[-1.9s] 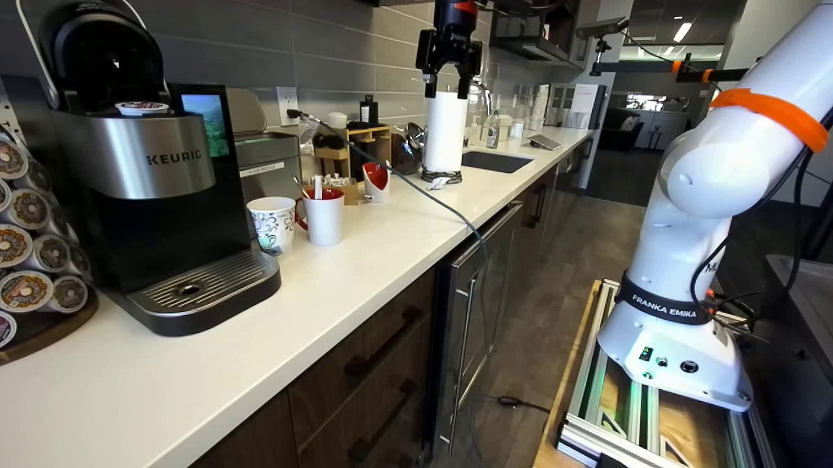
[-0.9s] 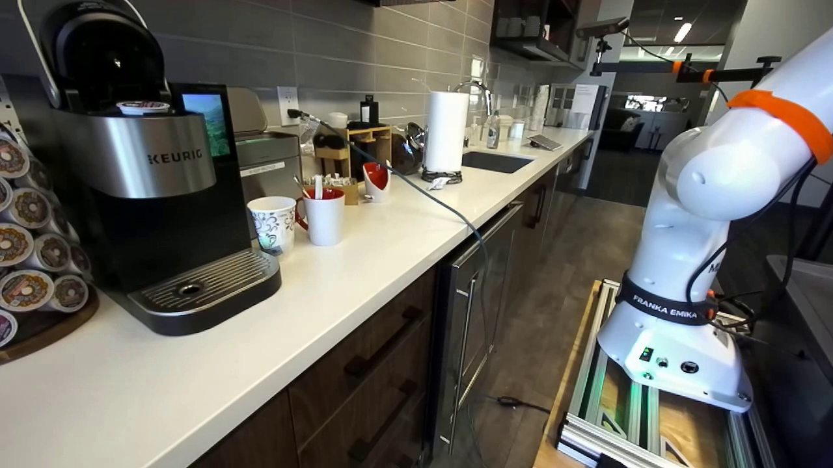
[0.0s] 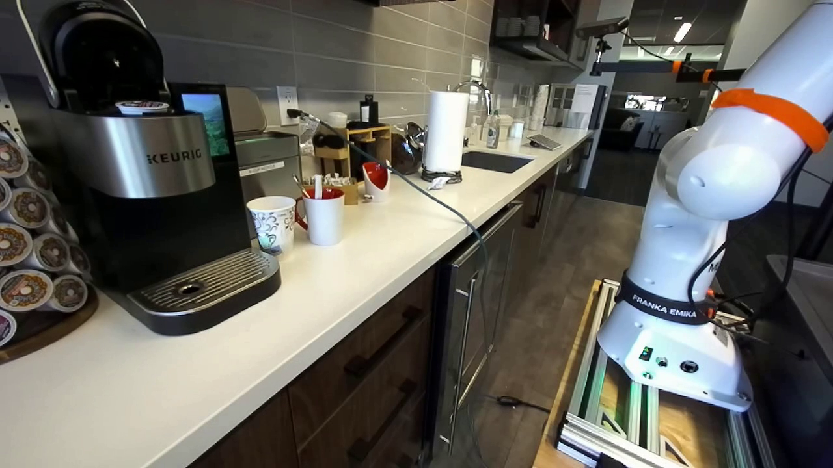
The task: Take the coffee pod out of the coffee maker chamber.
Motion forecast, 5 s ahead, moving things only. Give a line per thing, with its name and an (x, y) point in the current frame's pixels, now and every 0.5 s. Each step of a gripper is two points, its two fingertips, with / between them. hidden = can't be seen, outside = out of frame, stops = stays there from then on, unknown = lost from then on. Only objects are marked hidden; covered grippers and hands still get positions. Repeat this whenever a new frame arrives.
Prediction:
gripper: outside outside outside outside outside outside (225, 35)/(122, 29) (201, 89)/(93, 70) (199, 82)/(95, 66) (199, 90)/(108, 87) (191, 99)/(103, 98)

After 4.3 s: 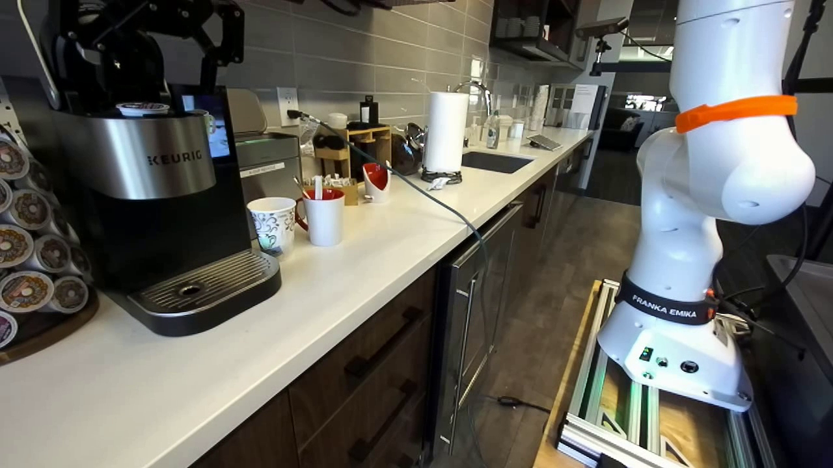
white coffee pod: (144, 126) (144, 126) (144, 126) (144, 126) (144, 126) (144, 126) (146, 126) (145, 117) (174, 85) (233, 38) (257, 51)
gripper: (204, 87)/(111, 79) (191, 93)/(101, 91) (188, 104)/(103, 103) (171, 91)/(79, 82) (171, 90)/(79, 82) (176, 95)/(90, 90) (171, 107)/(115, 107) (168, 107)/(120, 107) (162, 44)/(110, 34) (247, 28)/(204, 23) (273, 50)/(238, 37)

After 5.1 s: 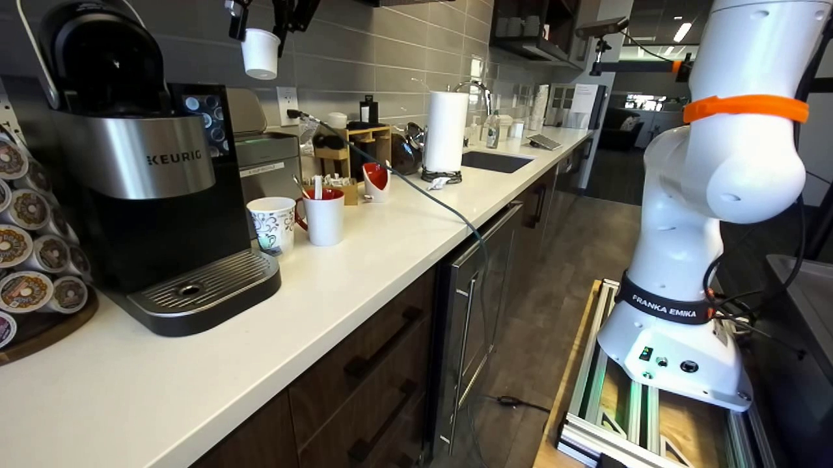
white coffee pod: (260, 53) (354, 113) (440, 170) (451, 198) (432, 201) (408, 195) (407, 192) (407, 206) (406, 217) (404, 227) (404, 227)
gripper: (275, 54)/(241, 39) (365, 113)/(341, 104) (448, 165)/(427, 167) (461, 199)/(439, 203) (446, 199)/(423, 200) (415, 193)/(395, 190) (417, 182)/(398, 181) (418, 202)/(397, 203) (416, 212)/(396, 211) (416, 219)/(390, 217) (412, 203)/(377, 198)

